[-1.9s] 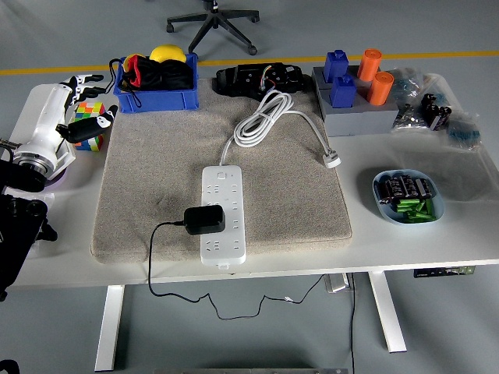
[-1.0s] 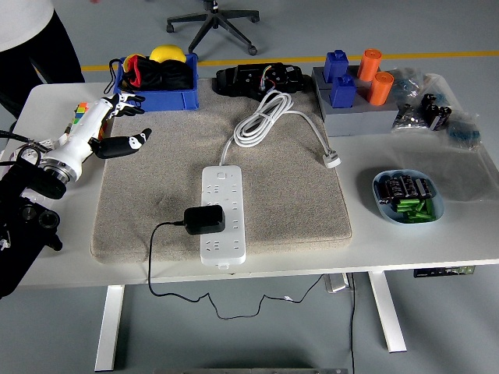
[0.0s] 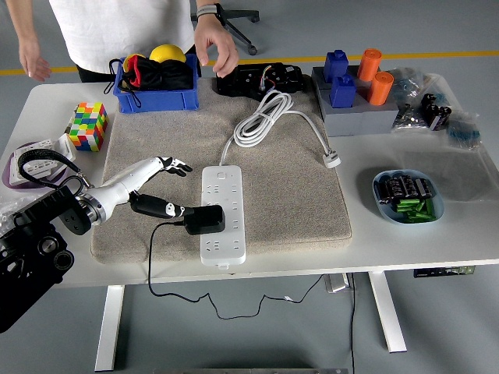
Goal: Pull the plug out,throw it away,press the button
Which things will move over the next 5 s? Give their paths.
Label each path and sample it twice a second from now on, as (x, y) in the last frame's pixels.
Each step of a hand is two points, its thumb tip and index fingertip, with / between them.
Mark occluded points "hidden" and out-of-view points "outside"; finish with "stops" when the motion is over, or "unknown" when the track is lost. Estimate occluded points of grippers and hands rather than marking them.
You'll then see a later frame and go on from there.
black power adapter plug: (204, 220) (204, 220) (204, 220) (205, 220) (204, 214) (194, 191) (183, 177) (173, 178) (162, 185) (162, 185) hidden
white and black robot hand: (195, 211)/(192, 170) (205, 229)/(208, 183) (211, 239)/(220, 194) (210, 235)/(219, 199) (210, 228)/(215, 199) (201, 203)/(202, 175) (191, 187)/(191, 161) (183, 187)/(182, 163) (182, 185)/(184, 160) (206, 171)/(211, 135) (225, 170)/(234, 158)
human hand, bare wrist on the left: (48, 65)/(48, 76) (85, 49)/(84, 58) (108, 39)/(106, 48) (105, 41)/(103, 50) (107, 42)/(105, 50) (108, 43)/(107, 50) (109, 44)/(109, 51) (110, 47)/(111, 54) stops
human hand, with wristwatch on the right: (204, 65)/(216, 71) (207, 128)/(234, 138) (209, 166)/(245, 178) (210, 166)/(245, 178) (215, 165)/(245, 179) (215, 165)/(245, 179) (214, 165)/(245, 179) (216, 163)/(244, 177) (219, 155)/(240, 168) stops

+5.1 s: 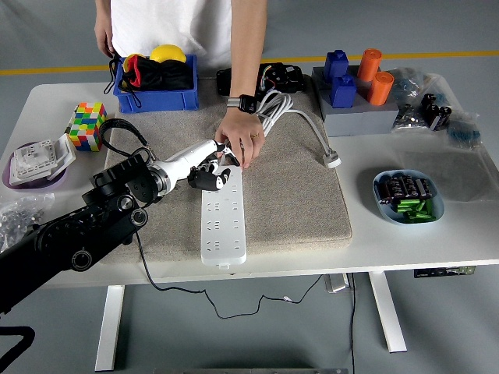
white and black robot hand: (228, 171)/(239, 164) (225, 174)/(234, 170) (213, 177)/(223, 174) (212, 169)/(222, 165) (214, 144)/(225, 140) (161, 116)/(167, 104) (128, 127)/(116, 103) (107, 123)/(94, 99) stops
human hand, with wristwatch on the right: (218, 156)/(239, 168) (218, 155)/(239, 168) (218, 156)/(239, 168) (218, 157)/(238, 169) (220, 157)/(240, 169) (219, 157)/(240, 169) (219, 157)/(240, 169) (219, 157)/(240, 169) (172, 123)/(189, 135) (55, 39)/(61, 51) outside

